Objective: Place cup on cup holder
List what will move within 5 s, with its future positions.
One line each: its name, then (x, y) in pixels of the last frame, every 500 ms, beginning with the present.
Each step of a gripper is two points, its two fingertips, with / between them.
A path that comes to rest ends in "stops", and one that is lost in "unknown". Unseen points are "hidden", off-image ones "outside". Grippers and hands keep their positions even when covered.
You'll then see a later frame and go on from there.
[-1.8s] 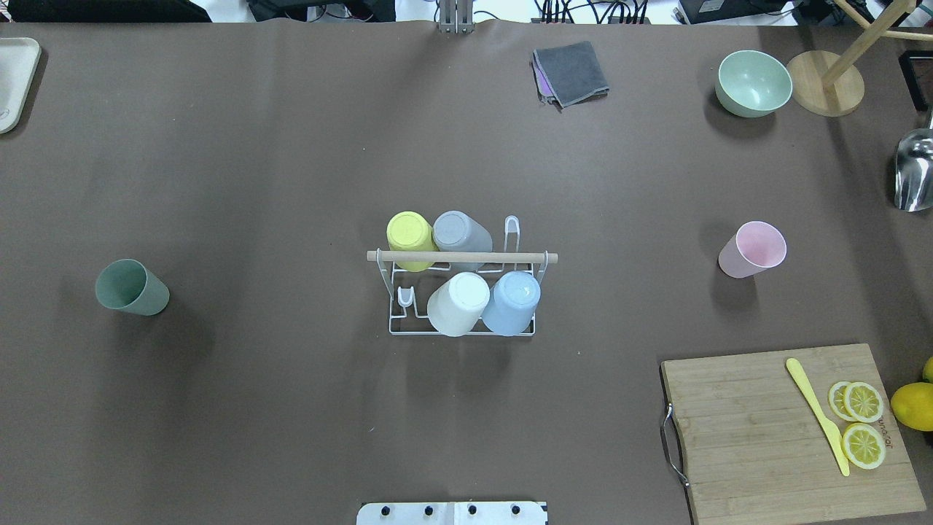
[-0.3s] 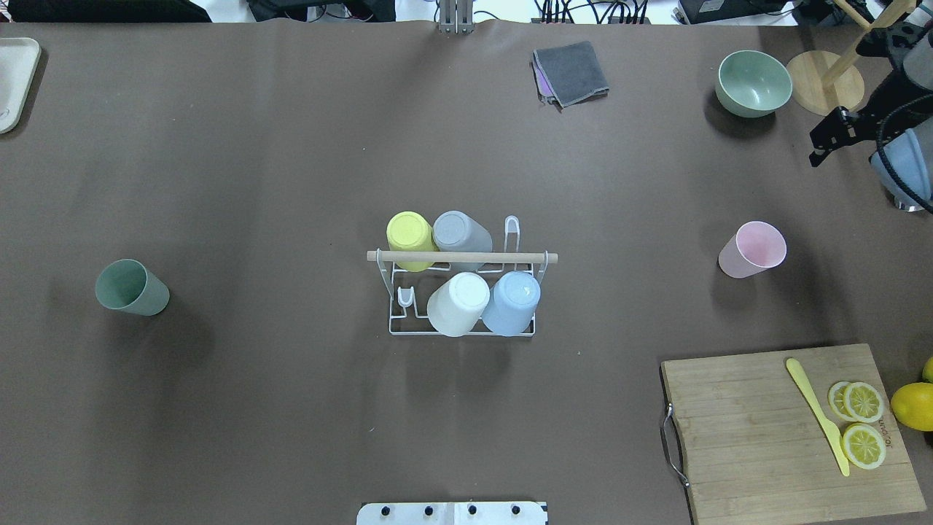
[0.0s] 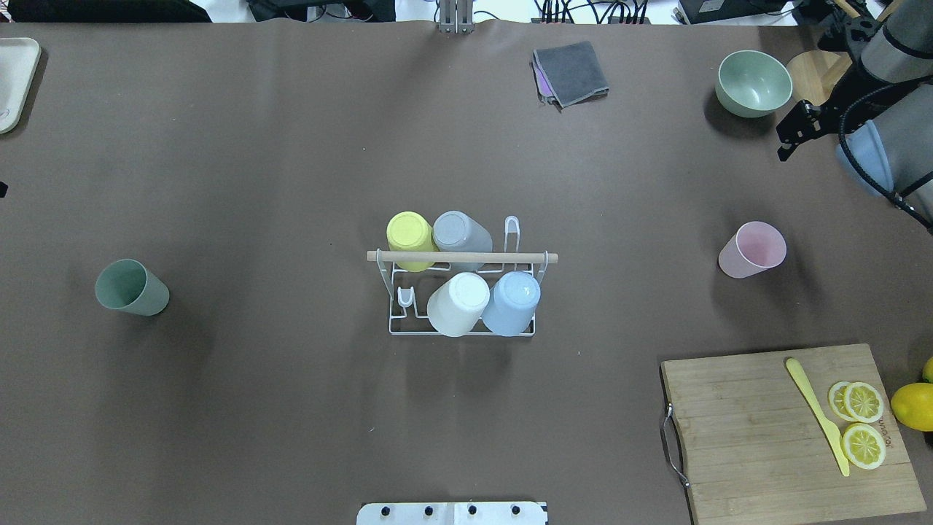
robot's left gripper: outside/(3, 192) outside/(37, 105) (2, 64)/(64, 65) (19, 73)/(83, 70) (56, 138)/(120, 133) (101, 201)/(160, 199) (94, 228)/(155, 228) (109, 243)/(168, 244) (104, 271)/(162, 272) (100, 298)/(155, 301) (109, 311)/(152, 312)
robot's right gripper: (782, 158)/(838, 158) (735, 178)/(789, 177) (723, 192)/(774, 188) (725, 195)/(777, 190) (727, 203)/(778, 198) (720, 216)/(771, 210) (719, 226)/(770, 220) (720, 238)/(769, 235) (721, 248)/(770, 245) (724, 256)/(769, 254) (731, 252)/(767, 250)

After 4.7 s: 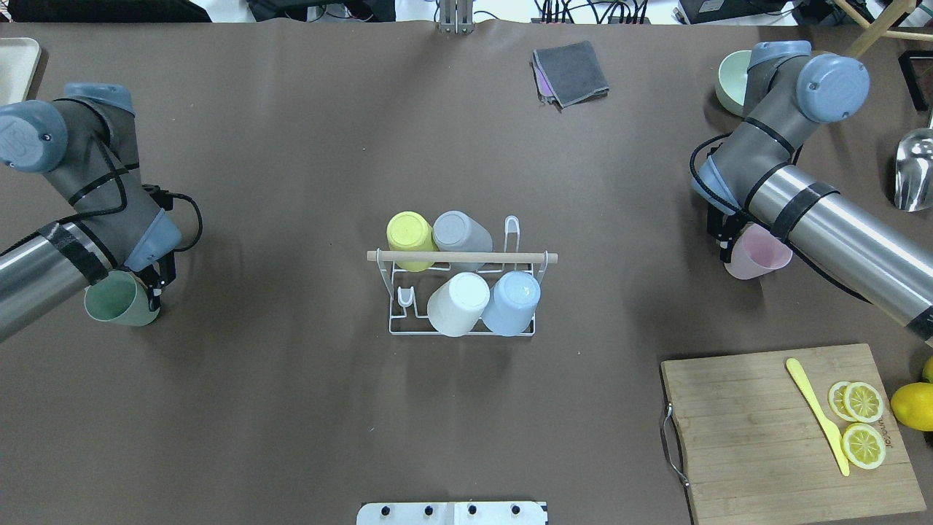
green cup: (123, 298) (123, 262) (123, 227) (135, 160) (169, 104) (200, 53) (230, 10) (264, 5) (332, 72) (386, 196) (385, 246)
pink cup: (760, 251) (760, 225) (760, 200) (745, 190) (736, 165) (745, 136) (759, 110) (775, 99) (726, 122) (666, 136) (615, 147)
robot's left gripper: (101, 305)/(155, 308) (108, 305)/(150, 305) (113, 255)/(155, 250) (130, 171)/(168, 164) (164, 105)/(200, 98) (205, 43)/(239, 34) outside outside (328, 51)/(363, 66) (380, 181)/(415, 207) (376, 231)/(410, 256)
robot's right gripper: (725, 259)/(767, 256) (739, 235)/(774, 232) (732, 205)/(761, 203) (718, 194)/(734, 191) (713, 168)/(715, 161) (724, 146)/(703, 128) (758, 129)/(727, 98) (777, 119)/(749, 78) (730, 147)/(710, 101) (669, 162)/(652, 114) (620, 171)/(602, 124)

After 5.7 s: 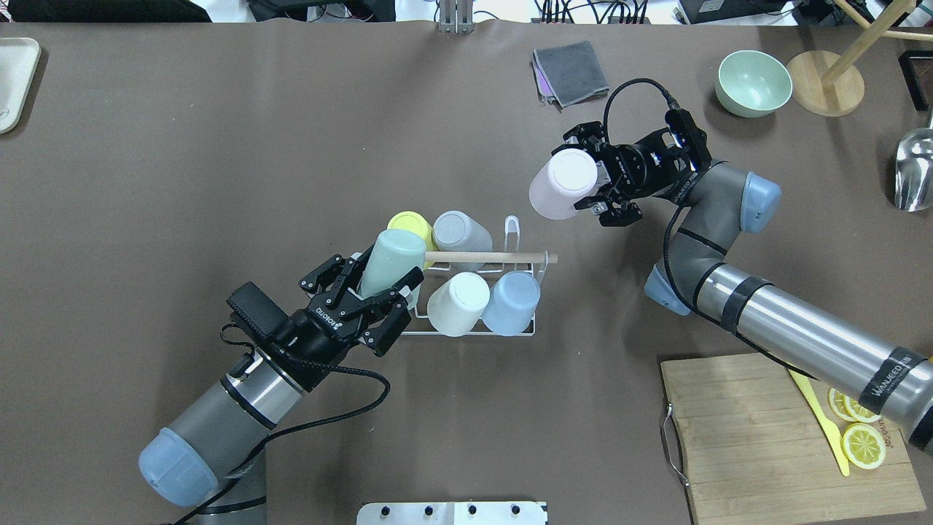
green cup: (391, 268) (396, 283) (401, 298) (405, 308) stops
pink cup: (564, 184) (546, 188) (527, 192) (515, 196) (506, 230) (510, 238) stops
robot's left gripper: (385, 248)/(418, 272) (391, 250)/(424, 274) (382, 245)/(424, 277) (378, 244)/(425, 281) (350, 183)/(403, 216) (246, 39)/(313, 65) (115, 11)/(185, 31) (31, 70)/(97, 86) outside/(51, 156) outside outside
robot's right gripper: (574, 207)/(555, 160) (549, 206)/(530, 160) (527, 212)/(508, 167) (517, 219)/(498, 175) (513, 220)/(492, 170) (529, 200)/(504, 141) (559, 107)/(528, 74) (605, 40)/(573, 61) (649, 63)/(635, 107) (698, 165)/(702, 200) (746, 222)/(760, 246)

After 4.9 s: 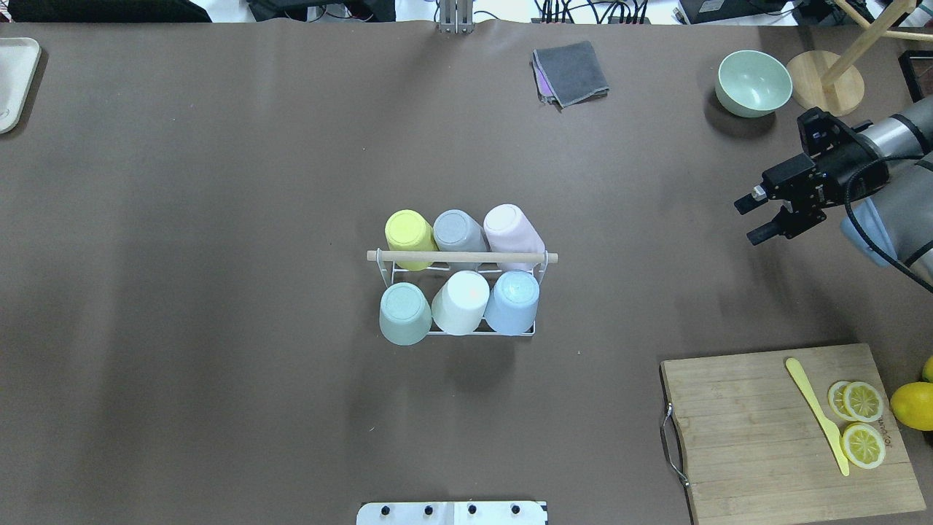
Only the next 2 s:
robot's right gripper: (734, 213)/(747, 239) (781, 230)/(800, 245) (863, 219)/(894, 215) (931, 209)/outside outside

